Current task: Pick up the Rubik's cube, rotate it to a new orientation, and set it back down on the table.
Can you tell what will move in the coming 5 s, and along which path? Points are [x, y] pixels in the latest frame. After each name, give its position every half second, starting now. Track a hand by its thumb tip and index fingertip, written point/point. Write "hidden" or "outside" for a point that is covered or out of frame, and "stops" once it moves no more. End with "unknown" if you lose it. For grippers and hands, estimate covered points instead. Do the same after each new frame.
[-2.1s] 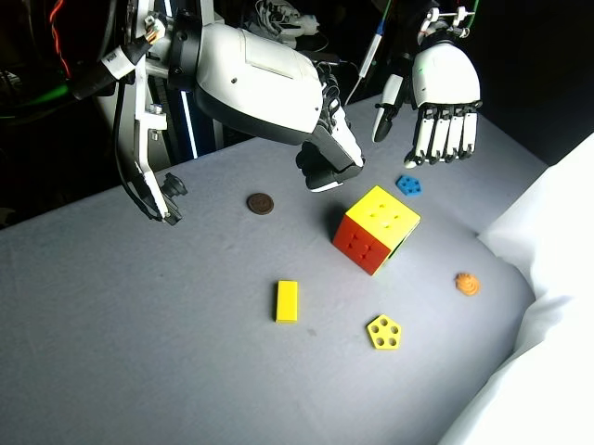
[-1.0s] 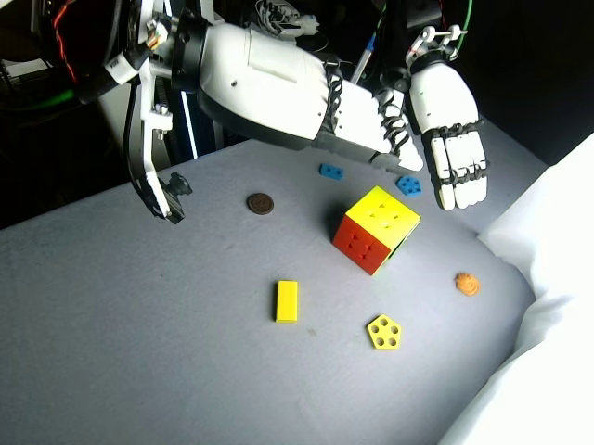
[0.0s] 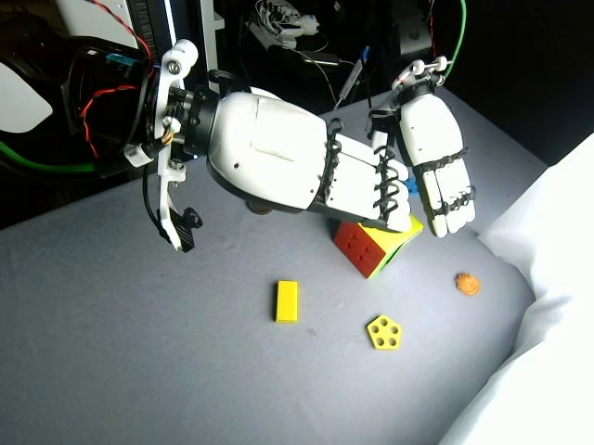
right robot hand: [377, 184]/[440, 235] [374, 186]/[436, 238] [367, 192]/[423, 247] [365, 196]/[419, 251] [367, 199]/[422, 256] [367, 201]/[422, 258] [367, 202]/[421, 260] [367, 203]/[421, 262] [367, 203]/[420, 262] [370, 203]/[419, 261] [371, 198]/[416, 255]

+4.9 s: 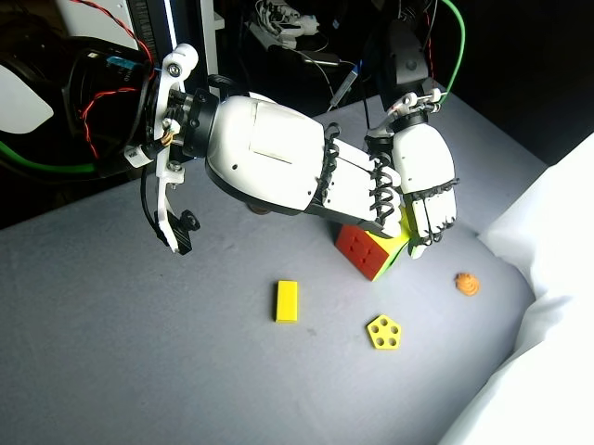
Rubik's cube: [378, 235] [381, 223] [385, 211] [387, 204] [389, 203] [390, 202] [391, 201] [393, 199] [395, 198] [397, 197] [401, 197]
left robot hand: [300, 155]/[398, 181] [291, 158]/[391, 177] [282, 161]/[384, 173] [279, 164]/[376, 170] [286, 164]/[371, 169] [292, 167]/[372, 171] [292, 170]/[369, 176] [292, 173]/[367, 182] [293, 174]/[366, 184] [298, 173]/[371, 183] [305, 172]/[381, 182]
right robot hand: [370, 201]/[415, 257] [371, 187]/[421, 245] [372, 173]/[426, 234] [373, 164]/[431, 227] [373, 163]/[433, 226] [374, 164]/[434, 226] [374, 165]/[434, 226] [374, 166]/[434, 225] [375, 167]/[434, 225] [376, 167]/[438, 224] [377, 165]/[443, 222]

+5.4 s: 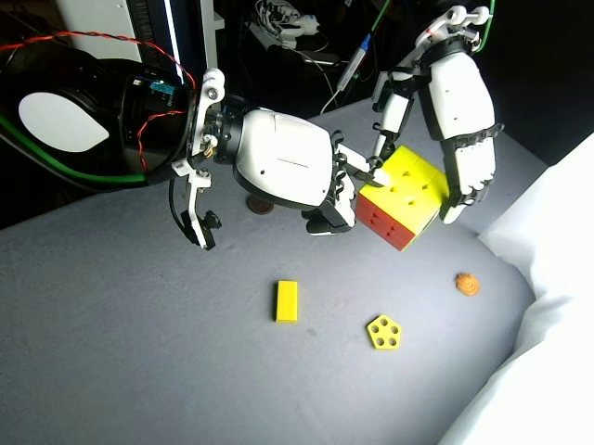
Rubik's cube: [404, 197] [407, 194] [410, 192] [411, 192] [412, 192] [416, 192] [421, 192] [421, 192] [416, 192] [412, 192] [392, 205]
left robot hand: [311, 171]/[388, 181] [314, 171]/[393, 183] [316, 172]/[396, 184] [310, 173]/[383, 187] [303, 175]/[368, 190] [305, 175]/[366, 191] [316, 177]/[374, 191] [319, 173]/[380, 188] [316, 157]/[390, 172] [313, 140]/[400, 156] [323, 135]/[416, 156]
right robot hand: [378, 164]/[447, 222] [380, 164]/[453, 219] [381, 163]/[457, 217] [381, 164]/[457, 216] [383, 164]/[459, 216] [386, 164]/[465, 215] [390, 164]/[470, 214] [389, 165]/[469, 214] [385, 163]/[464, 215] [381, 162]/[459, 216] [368, 177]/[435, 225]

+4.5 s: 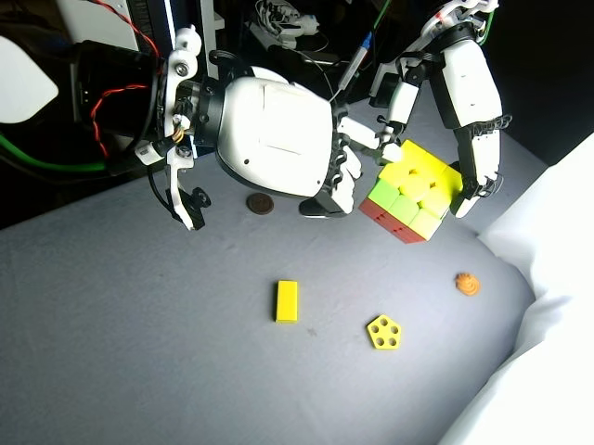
Rubik's cube: [412, 192] [392, 205] [376, 216] [369, 232] [365, 231] stops
left robot hand: [313, 140]/[400, 156] [323, 135]/[416, 156] [329, 135]/[424, 160] [331, 133]/[431, 151] [330, 133]/[436, 150] [330, 133]/[436, 151] [330, 133]/[436, 151] [330, 133]/[436, 151] [331, 133]/[435, 150] [328, 140]/[421, 158] [323, 150]/[398, 171]
right robot hand: [381, 162]/[459, 216] [368, 177]/[435, 225] [355, 189]/[418, 232] [350, 201]/[413, 245] [345, 202]/[405, 244] [345, 202]/[404, 243] [349, 195]/[412, 239] [359, 177]/[433, 231] [369, 158]/[454, 223] [367, 144]/[444, 205] [356, 131]/[414, 180]

